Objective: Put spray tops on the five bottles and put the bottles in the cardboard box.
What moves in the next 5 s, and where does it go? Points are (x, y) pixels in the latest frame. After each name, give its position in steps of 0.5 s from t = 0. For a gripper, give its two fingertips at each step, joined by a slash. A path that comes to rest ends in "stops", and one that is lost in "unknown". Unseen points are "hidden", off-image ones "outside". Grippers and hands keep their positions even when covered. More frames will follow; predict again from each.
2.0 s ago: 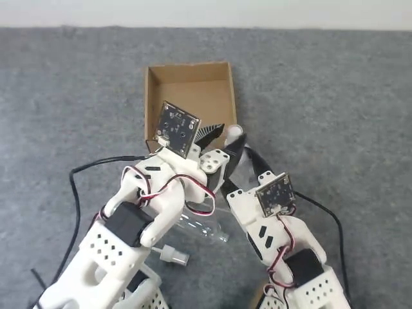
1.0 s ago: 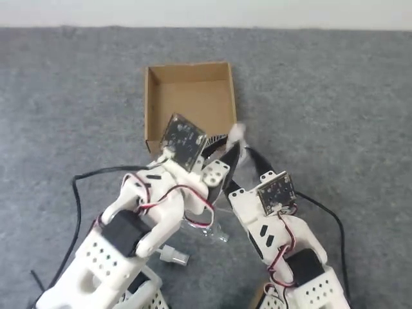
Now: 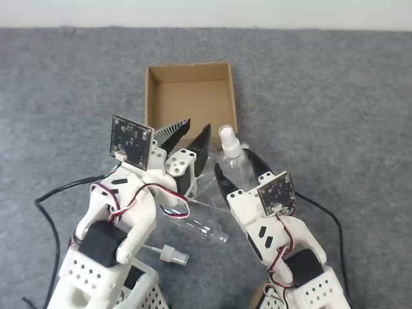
clear bottle with white spray top: (237, 164) (231, 168) (239, 163) (247, 158) (255, 153) (255, 129) (255, 113) (256, 109) (246, 115) (241, 116) (234, 119)
left gripper: (191, 118)/(210, 124) (213, 132)/(232, 141) (203, 134)/(226, 143) (193, 135)/(219, 145) (183, 137)/(213, 147) (183, 137)/(213, 147) (189, 141)/(218, 152) (203, 149)/(230, 162) (192, 136)/(220, 147) (206, 147)/(231, 162) (206, 147)/(232, 164)
right gripper: (216, 163)/(244, 147) (209, 171)/(236, 152) (217, 164)/(245, 147) (225, 157)/(255, 141) (234, 150)/(265, 136) (234, 127)/(267, 116) (236, 110)/(271, 103) (238, 103)/(273, 101) (228, 111)/(263, 108) (225, 113)/(260, 109) (219, 115)/(254, 110)

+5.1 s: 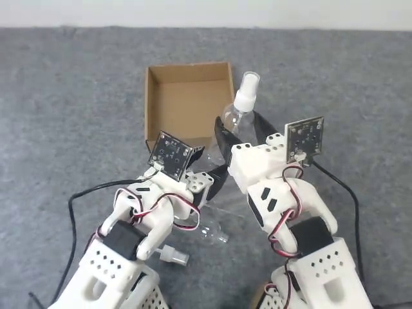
clear bottle with white spray top: (233, 120) (237, 125) (236, 127) (234, 135) (240, 136) (226, 115) (206, 89) (188, 70) (174, 64) (164, 66) (159, 71)
left gripper: (205, 146)/(231, 163) (192, 138)/(221, 149) (175, 136)/(203, 143) (109, 133)/(137, 127) (83, 137)/(109, 126) (81, 140)/(107, 129) (77, 142)/(102, 130) (73, 144)/(99, 131) stops
right gripper: (218, 116)/(253, 110) (220, 118)/(257, 113) (220, 121)/(256, 115) (217, 132)/(251, 123) (222, 131)/(256, 122) (208, 112)/(241, 102) (188, 87)/(220, 77) (171, 68)/(201, 59) (158, 59)/(186, 50) (148, 63)/(174, 54) (143, 72)/(169, 62)

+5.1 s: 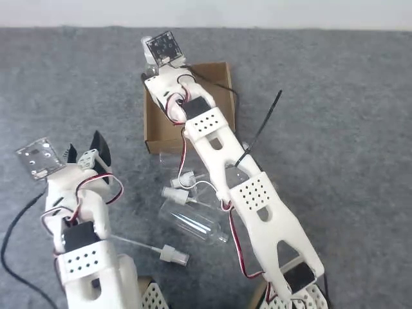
left gripper: (71, 143)/(97, 130) (73, 144)/(99, 131) (73, 144)/(99, 131) (72, 143)/(98, 130) (71, 143)/(97, 130) (68, 143)/(94, 129) (62, 143)/(87, 129) stops
right gripper: (142, 73)/(168, 63) (144, 75)/(175, 63) (148, 85)/(180, 70) (150, 86)/(183, 70) (155, 80)/(189, 65) (162, 79)/(197, 64) (169, 83)/(205, 67) (176, 80)/(213, 64) (192, 98)/(230, 84) (203, 126)/(242, 111) (220, 165)/(257, 151)

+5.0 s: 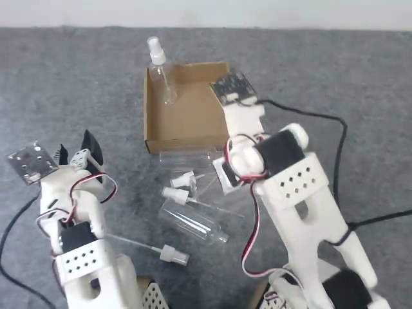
clear open bottle: (245, 196) (245, 196) (245, 196) (245, 196) (251, 210) (258, 222) (257, 222) (270, 219) (279, 213) (279, 209) (277, 209)
right gripper: (220, 165)/(257, 151) (237, 174)/(273, 172) (243, 184)/(278, 188) (241, 190)/(274, 196) (245, 199)/(273, 207) (251, 205)/(275, 215) (251, 205)/(275, 215) (261, 203)/(285, 207) (264, 207)/(288, 198) (262, 205)/(284, 191) (261, 205)/(284, 192)

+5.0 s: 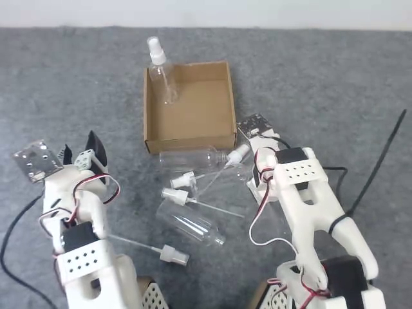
clear open bottle: (277, 209) (277, 209) (275, 208) (274, 206) (274, 204) (272, 192) (265, 174) (256, 159) (253, 161) (264, 157) (274, 154)
left gripper: (66, 144)/(91, 130) (66, 144)/(91, 130) (66, 144)/(91, 130) (66, 144)/(91, 130) (66, 144)/(91, 130) (66, 144)/(91, 130) (71, 142)/(97, 129) (70, 142)/(96, 129) (70, 142)/(96, 129) (71, 138)/(100, 128) (87, 141)/(119, 134)
right gripper: (261, 205)/(284, 192) (261, 204)/(284, 194) (260, 205)/(284, 196) (260, 202)/(284, 194) (260, 197)/(285, 190) (256, 186)/(284, 177) (245, 167)/(277, 153) (230, 149)/(263, 133) (230, 151)/(262, 137) (243, 145)/(274, 135) (254, 141)/(285, 134)

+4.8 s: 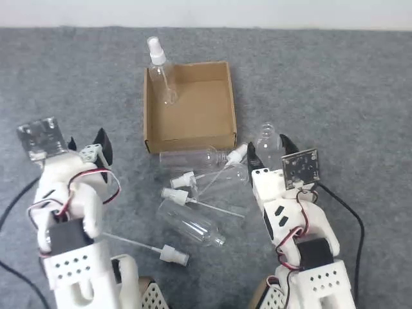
clear open bottle: (270, 155) (279, 152) (281, 151) (289, 150) (315, 146) (330, 145) (330, 145) (330, 145) (330, 145) (329, 145) (326, 144)
clear open bottle: (189, 223) (189, 223) (189, 223) (189, 223) (189, 223) (189, 223) (189, 223) hidden hidden hidden (198, 213)
white spray top with tube: (162, 251) (162, 251) (162, 251) (162, 251) (162, 251) (162, 251) (162, 251) (162, 250) (162, 246) (162, 243) (162, 232)
left gripper: (71, 136)/(102, 127) (110, 153)/(140, 153) (141, 187)/(162, 208) (158, 205)/(166, 234) (166, 220)/(166, 250) (165, 232)/(163, 260) (173, 239)/(170, 265) (178, 242)/(176, 263) (178, 244)/(178, 255) (180, 240)/(180, 251) (185, 227)/(186, 238)
right gripper: (250, 142)/(281, 134) (259, 139)/(290, 134) (261, 138)/(293, 133) (271, 136)/(302, 133) (300, 129)/(332, 132) (317, 126)/(348, 135) (317, 126)/(348, 135) (317, 126)/(348, 135) (317, 126)/(348, 135) (316, 126)/(347, 134) (313, 126)/(344, 133)

